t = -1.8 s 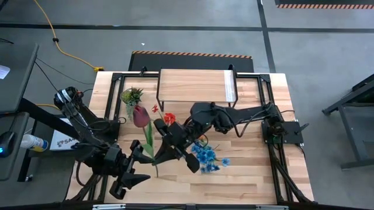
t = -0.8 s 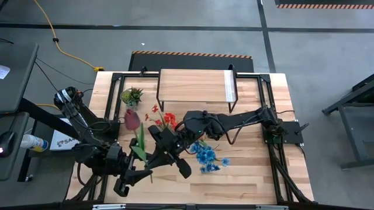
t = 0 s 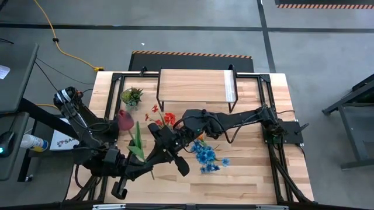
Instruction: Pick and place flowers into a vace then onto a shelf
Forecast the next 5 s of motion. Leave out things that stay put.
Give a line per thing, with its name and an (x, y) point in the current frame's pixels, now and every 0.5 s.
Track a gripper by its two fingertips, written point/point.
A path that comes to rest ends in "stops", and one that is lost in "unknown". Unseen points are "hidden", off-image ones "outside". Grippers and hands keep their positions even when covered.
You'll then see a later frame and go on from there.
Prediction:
dark red tulip: (133, 139) (134, 139) (135, 138) (143, 145) (153, 158) (155, 160) (144, 146) (125, 143) (78, 166) (46, 184) (74, 168)
robot's left gripper: (154, 164)/(154, 166) (154, 164)/(154, 165) (155, 161)/(155, 163) (151, 155)/(151, 157) (147, 152)/(147, 154) (147, 151)/(147, 153) (146, 154)/(146, 155) (142, 156)/(142, 158) (126, 163)/(125, 165) (110, 188)/(108, 190) (110, 188)/(108, 190)
robot's right gripper: (145, 167)/(145, 167) (145, 167)/(145, 167) (147, 170)/(143, 164) (148, 165)/(143, 158) (149, 166)/(144, 159) (152, 167)/(146, 160) (146, 142)/(141, 136) (156, 129)/(150, 124) (192, 137)/(182, 134) (197, 153)/(188, 151) (195, 154)/(186, 150)

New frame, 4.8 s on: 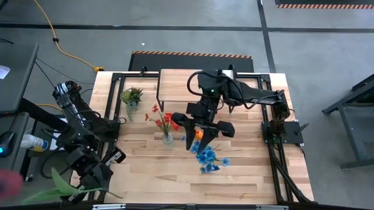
dark red tulip: (44, 186) (120, 142) (152, 144) (162, 133) (163, 123) (169, 124) (170, 129) (171, 129) (174, 129) (177, 127) (177, 125)
robot's left gripper: (105, 192)/(103, 194) (142, 155)/(141, 157) (156, 150)/(156, 152) (159, 143)/(160, 144) (162, 137)/(163, 138) (168, 138)/(169, 139) (164, 140)/(165, 141) (163, 138)/(163, 139) (169, 133)/(169, 134) stops
robot's right gripper: (198, 154)/(188, 152) (194, 157)/(186, 153) (222, 153)/(211, 148) (259, 156)/(249, 146) (242, 154)/(234, 144) (232, 150)/(226, 139) (228, 154)/(222, 143) (216, 161)/(210, 150) stops

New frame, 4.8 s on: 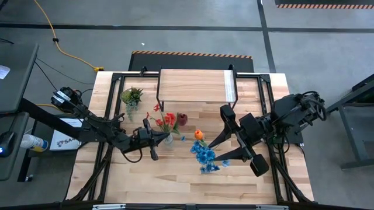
dark red tulip: (176, 125) (178, 125) (180, 126) (182, 128) (182, 130) (180, 131) (183, 131) (176, 126) (169, 124) stops
robot's right gripper: (214, 159)/(208, 148) (214, 159)/(208, 148) (214, 159)/(208, 148) (213, 158)/(207, 147) (212, 156)/(207, 145) (212, 156)/(207, 145) (212, 156)/(207, 145) (212, 155)/(207, 144) (210, 152)/(206, 141) stops

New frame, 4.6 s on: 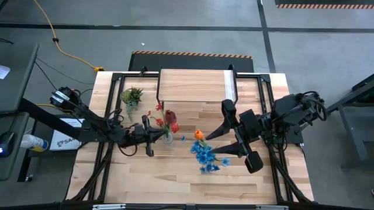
dark red tulip: (169, 122) (171, 123) (174, 124) (176, 124) (177, 124) (178, 124) (182, 125) (191, 127) (188, 128) stops
robot's left gripper: (166, 130)/(167, 132) (170, 127)/(170, 128) (169, 129)/(169, 130) (169, 129)/(169, 130) (171, 130)/(171, 131) (171, 131)/(171, 132) (171, 132)/(171, 133) (171, 130)/(171, 135) (171, 132)/(171, 137) (171, 134)/(171, 139) (169, 140)/(169, 145)

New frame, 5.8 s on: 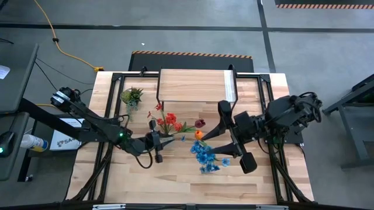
dark red tulip: (188, 128) (188, 128) (188, 127) (188, 128) (189, 130) (188, 129) (188, 129) (187, 129) (184, 129) (181, 130) (178, 131)
robot's right gripper: (205, 152)/(201, 141) (206, 153)/(202, 142) (207, 157)/(203, 146) (207, 157)/(203, 146) (208, 157)/(203, 146) (208, 157)/(203, 146) (208, 157)/(203, 146) (208, 157)/(203, 146) stops

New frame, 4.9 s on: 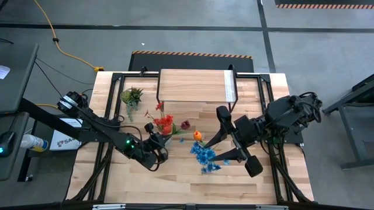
robot's left gripper: (170, 134)/(171, 136) (170, 136)/(172, 140) (170, 135)/(172, 140) (171, 134)/(173, 139) (170, 135)/(172, 139) (171, 134)/(172, 138) (170, 136)/(172, 140) (165, 140)/(167, 144) (154, 147)/(155, 153) (137, 163)/(135, 169) (132, 167)/(130, 174)
robot's right gripper: (209, 160)/(204, 149) (209, 160)/(204, 149) (209, 160)/(204, 149) (210, 161)/(204, 150) (211, 163)/(205, 152) (211, 163)/(206, 152) (212, 164)/(206, 154) (212, 164)/(206, 154) (212, 164)/(206, 154) (212, 164)/(206, 154) (215, 168)/(208, 158)

